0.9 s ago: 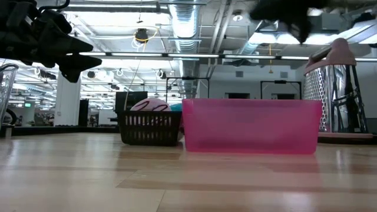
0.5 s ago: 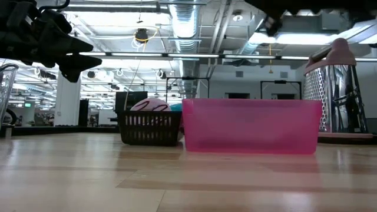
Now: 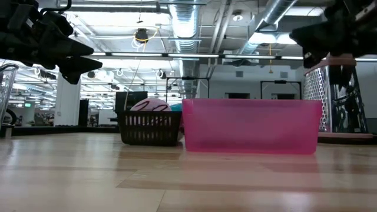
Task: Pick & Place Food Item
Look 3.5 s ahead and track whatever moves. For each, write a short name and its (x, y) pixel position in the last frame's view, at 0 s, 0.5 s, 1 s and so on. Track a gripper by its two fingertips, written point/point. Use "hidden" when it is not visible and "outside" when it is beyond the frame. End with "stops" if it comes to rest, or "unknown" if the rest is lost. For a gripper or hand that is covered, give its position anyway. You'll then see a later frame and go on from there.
robot's right gripper: (291, 32)/(289, 35) (297, 49)/(295, 50) (295, 53)/(294, 55) stops

